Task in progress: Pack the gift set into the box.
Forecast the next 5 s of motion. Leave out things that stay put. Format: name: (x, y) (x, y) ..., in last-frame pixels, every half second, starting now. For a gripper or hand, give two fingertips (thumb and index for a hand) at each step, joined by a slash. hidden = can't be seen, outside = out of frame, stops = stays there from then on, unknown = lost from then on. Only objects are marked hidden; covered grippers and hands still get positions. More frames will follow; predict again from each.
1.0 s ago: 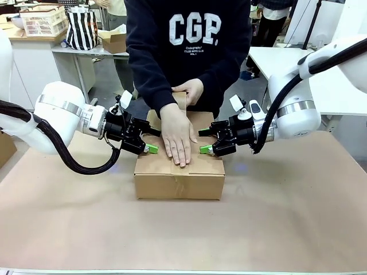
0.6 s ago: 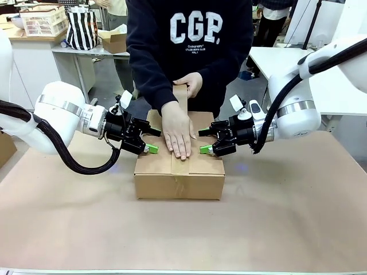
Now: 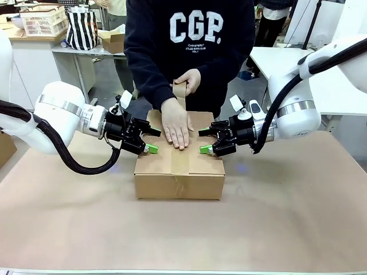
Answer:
brown packing tape strip: (180, 137) (180, 140) (180, 143) (180, 145) stops
human hand on the left: (193, 130)/(186, 146) (193, 128)/(186, 143) (192, 128)/(187, 141) (189, 116)/(186, 129) (185, 115)/(185, 126) (181, 114)/(185, 122) (178, 113)/(184, 119) outside outside outside outside
human hand on the right: (174, 81)/(182, 91) (175, 92)/(183, 98) (176, 99)/(184, 105) (179, 105)/(186, 109) (182, 105)/(189, 111) (184, 106)/(192, 112) (186, 107)/(194, 113) (211, 111)/(216, 119) (227, 110)/(231, 119) (225, 114)/(230, 119) (224, 120)/(228, 125)

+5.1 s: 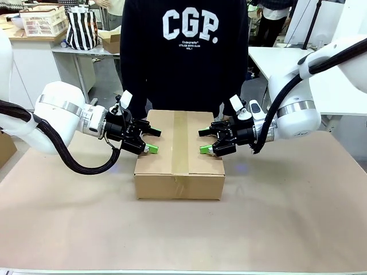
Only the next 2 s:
human hand on the right: (223, 121)/(228, 126) (231, 122)/(236, 127) (230, 124)/(236, 128) stops
robot's left gripper: (158, 151)/(161, 134) (157, 146)/(163, 130) (116, 120)/(129, 118) (24, 93)/(46, 113) (30, 94)/(51, 115)
robot's right gripper: (198, 135)/(199, 150) (203, 135)/(204, 146) (252, 130)/(257, 128) (326, 118)/(340, 102) (323, 117)/(338, 101)

